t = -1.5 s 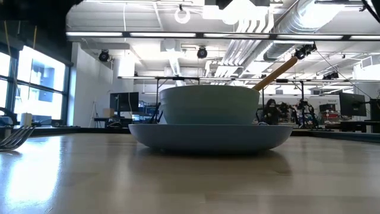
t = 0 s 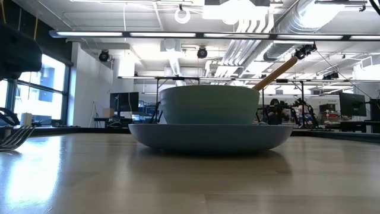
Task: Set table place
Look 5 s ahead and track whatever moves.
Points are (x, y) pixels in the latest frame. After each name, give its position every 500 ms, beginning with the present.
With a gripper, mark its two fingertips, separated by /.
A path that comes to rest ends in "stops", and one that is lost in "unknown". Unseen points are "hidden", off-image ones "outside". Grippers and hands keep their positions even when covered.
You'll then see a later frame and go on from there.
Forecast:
fork with pink handle: (5, 142) (25, 144) (45, 145) (66, 144) (88, 142) (102, 141) stops
robot's left gripper: outside outside (46, 151)/(46, 151) (75, 145)/(75, 145) (100, 140)/(100, 140) (103, 139)/(103, 139) (96, 120)/(102, 121) (119, 39)/(119, 39) (97, 36)/(97, 36) (93, 47)/(93, 47) (110, 29)/(110, 29)

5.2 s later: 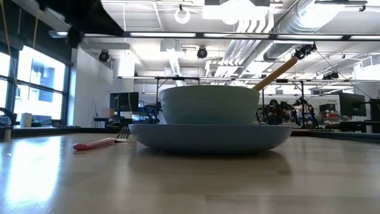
robot's left gripper: (123, 34)/(123, 34) (139, 33)/(139, 33) (137, 34)/(137, 34) (137, 34)/(137, 34) (117, 44)/(117, 44) (114, 59)/(114, 59) (114, 59)/(114, 59) (112, 58)/(112, 58) (101, 42)/(101, 42) (98, 37)/(97, 37) (97, 37)/(97, 37)
robot's right gripper: outside outside (266, 23)/(266, 23) (292, 22)/(292, 22) (298, 22)/(298, 22) (295, 30)/(295, 30) (295, 31)/(295, 31) (295, 31)/(295, 31) (294, 34)/(294, 34) stops

